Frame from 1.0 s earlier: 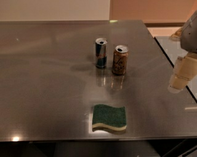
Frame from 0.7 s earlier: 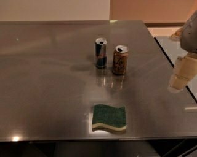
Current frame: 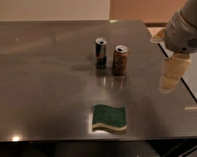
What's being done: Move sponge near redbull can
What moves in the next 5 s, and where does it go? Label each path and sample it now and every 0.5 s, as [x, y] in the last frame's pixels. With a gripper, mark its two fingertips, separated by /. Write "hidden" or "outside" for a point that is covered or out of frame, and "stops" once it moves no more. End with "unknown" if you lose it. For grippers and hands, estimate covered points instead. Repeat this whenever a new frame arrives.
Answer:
green and yellow sponge: [109, 117] [109, 117] [109, 117] [109, 117] [109, 117] [109, 118] [109, 118] [109, 119] [110, 116] [107, 100] [104, 83]
robot gripper: [164, 92]/[151, 41] [152, 94]/[132, 44] [142, 97]/[115, 49] [140, 109]/[110, 62] [137, 124]/[109, 73] [132, 133]/[108, 82] [125, 133]/[107, 92] [119, 134]/[105, 102] [117, 130]/[107, 102] [113, 111]/[105, 88] [109, 92]/[104, 72]

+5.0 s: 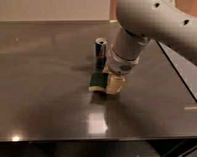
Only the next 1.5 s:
green and yellow sponge: [104, 83] [103, 78] [102, 75] [103, 75]
robot gripper: [109, 92]/[104, 72] [107, 87]/[104, 68] [106, 85]/[104, 66] [106, 83]/[105, 65]

